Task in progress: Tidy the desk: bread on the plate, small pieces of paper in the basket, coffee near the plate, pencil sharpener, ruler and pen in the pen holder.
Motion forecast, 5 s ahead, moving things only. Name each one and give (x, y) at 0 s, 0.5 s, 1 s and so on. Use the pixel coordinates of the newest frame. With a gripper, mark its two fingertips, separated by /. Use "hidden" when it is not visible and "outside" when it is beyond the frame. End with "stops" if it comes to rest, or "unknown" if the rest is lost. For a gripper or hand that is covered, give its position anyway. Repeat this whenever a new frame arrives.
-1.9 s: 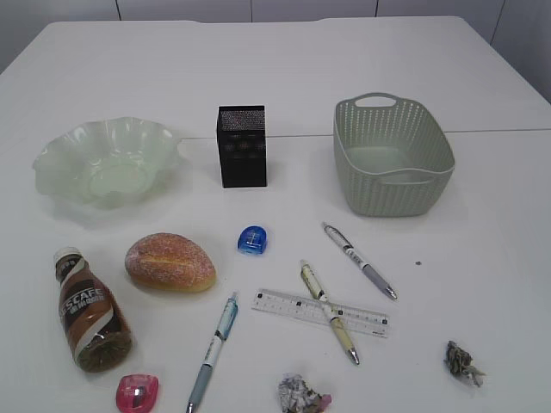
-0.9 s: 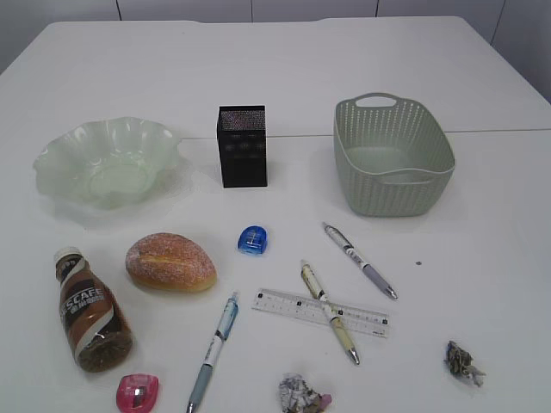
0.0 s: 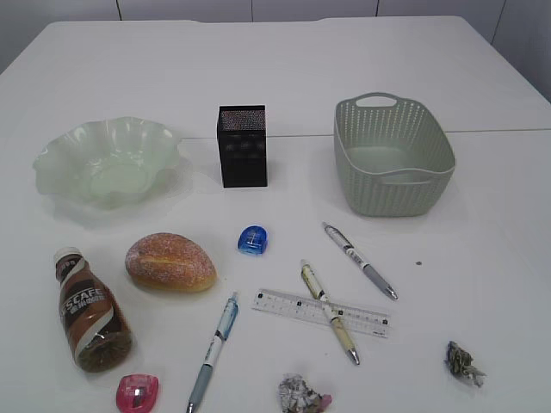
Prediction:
sugared bread roll: (170, 262) (170, 262) (170, 262) (170, 262) (170, 262) (170, 262) (170, 262) (170, 262) (172, 262) (173, 262) (176, 235)
robot's left gripper: outside outside outside outside/(13, 96) (123, 172)/(145, 189) (141, 192)/(140, 217) (173, 211)/(166, 234) (187, 213)/(177, 247) (185, 232)/(175, 266) (190, 250)/(185, 269) (193, 256)/(191, 265)
robot's right gripper: outside outside outside (546, 200)/outside (546, 201)/outside (546, 201)/outside (547, 201)/outside (547, 201)/outside (546, 202)/outside (541, 208)/outside (540, 209)/outside

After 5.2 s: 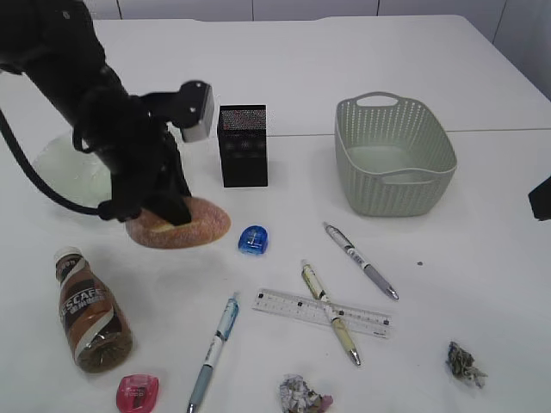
sugared bread roll: (177, 223) (129, 109) (113, 97) (116, 139) (110, 167) (104, 170) stops
robot's left gripper: (192, 220)/(190, 229) (138, 94)/(144, 99) (117, 81)/(125, 82) (110, 104)/(139, 109) (123, 116)/(148, 123) (74, 165)/(100, 176) (46, 208)/(72, 213) outside/(12, 227) outside stops
robot's right gripper: (540, 209)/outside (540, 208)/outside (528, 200)/outside (526, 194)/outside (526, 194)/outside (523, 195)/outside (519, 252)/outside (500, 304)/(542, 305) (438, 340)/(477, 340) (443, 355)/(481, 353) (442, 366)/(477, 364)

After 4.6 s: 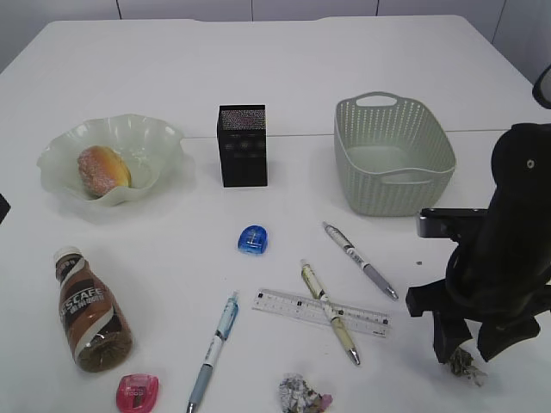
dark grey crumpled paper: (463, 364) (463, 364) (463, 364) (461, 360) (452, 319) (411, 192) (392, 126) hidden hidden hidden hidden
robot's right gripper: (443, 359)/(480, 357) (445, 365)/(474, 363) (452, 364)/(469, 363) (462, 363)/(463, 363) (457, 333)/(457, 333) (405, 182)/(405, 182) (387, 124)/(391, 124) (382, 155)/(425, 155) (357, 206)/(399, 197) (323, 338)/(366, 308) (276, 404)/(319, 366)

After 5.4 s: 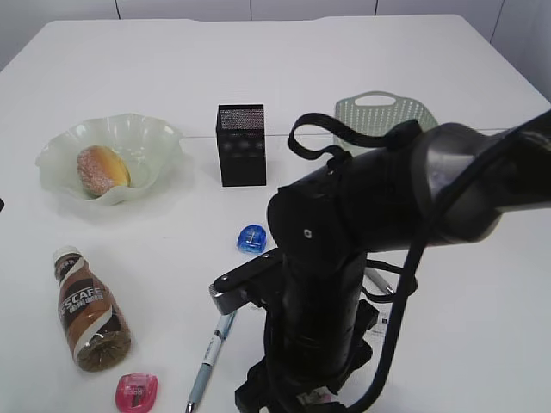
grey and pink crumpled paper: (307, 397) (308, 398) (319, 351) (331, 304) (365, 195) (379, 128) (372, 157) (368, 173) stops
robot's left gripper: outside outside outside outside outside outside/(1, 202) outside/(4, 196) outside/(7, 191) outside/(8, 182) outside/(22, 197) (10, 269)/(49, 242)
robot's right gripper: outside/(323, 394) outside/(316, 399) outside/(307, 408) (282, 371)/(300, 356) (358, 199)/(376, 195) (377, 114)/(393, 111) (363, 128)/(402, 121) (361, 168)/(402, 161) (390, 168)/(436, 160) (455, 265)/(507, 252) (452, 270)/(504, 258)

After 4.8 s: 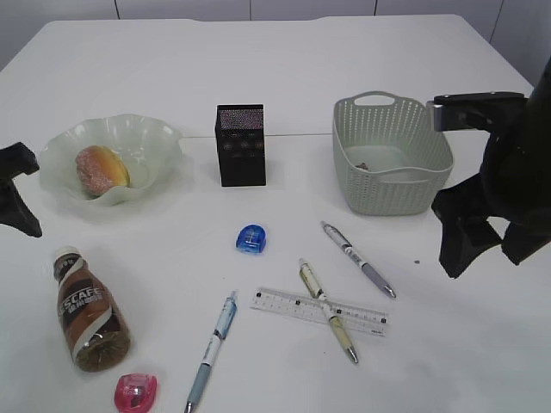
brown Nescafe coffee bottle: (91, 313) (91, 313) (91, 313) (91, 313) (91, 313) (91, 313) (91, 313) (88, 310) (65, 308) (35, 256) (27, 195)
robot's left gripper: outside/(35, 230) (52, 277)/(94, 247) (56, 298)/(101, 265) (53, 307)/(99, 276) (56, 297)/(101, 267) (59, 311)/(104, 283) (67, 312)/(104, 289) (67, 304)/(99, 285) (59, 301)/(93, 288) (36, 243)/(68, 248) (17, 183)/(50, 192)
robot's right gripper: (453, 270)/(506, 258) (450, 267)/(502, 256) (450, 264)/(502, 252) (451, 262)/(501, 248) (450, 261)/(501, 247) (450, 259)/(500, 245) (449, 258)/(499, 244) (451, 256)/(501, 242) (449, 254)/(499, 240) (448, 254)/(498, 240) (443, 255)/(493, 242)

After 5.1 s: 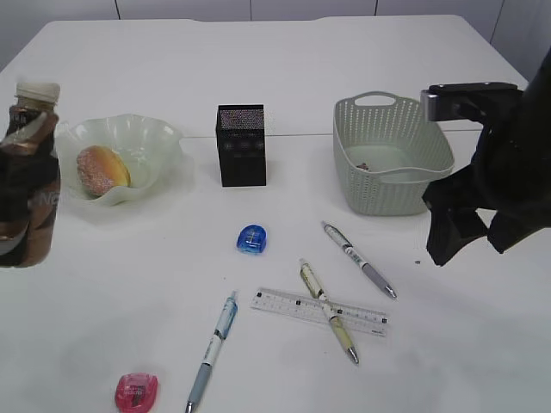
brown Nescafe coffee bottle: (27, 181) (48, 163) (69, 145) (100, 148) (136, 179) (145, 193) (151, 193) (158, 194) stops
robot's left gripper: (18, 164)/(51, 174) (43, 128)/(75, 137) (61, 103)/(91, 110) (93, 137)/(120, 141) (134, 168)/(158, 173) (143, 187)/(166, 192) (145, 183)/(171, 188) (153, 185)/(183, 194) (145, 150)/(179, 161) (114, 74)/(153, 87) outside/(25, 56)
robot's right gripper: (440, 257)/(491, 245) (437, 258)/(487, 247) (434, 254)/(484, 243) (439, 250)/(489, 237) (436, 242)/(486, 230) (437, 242)/(487, 229) stops

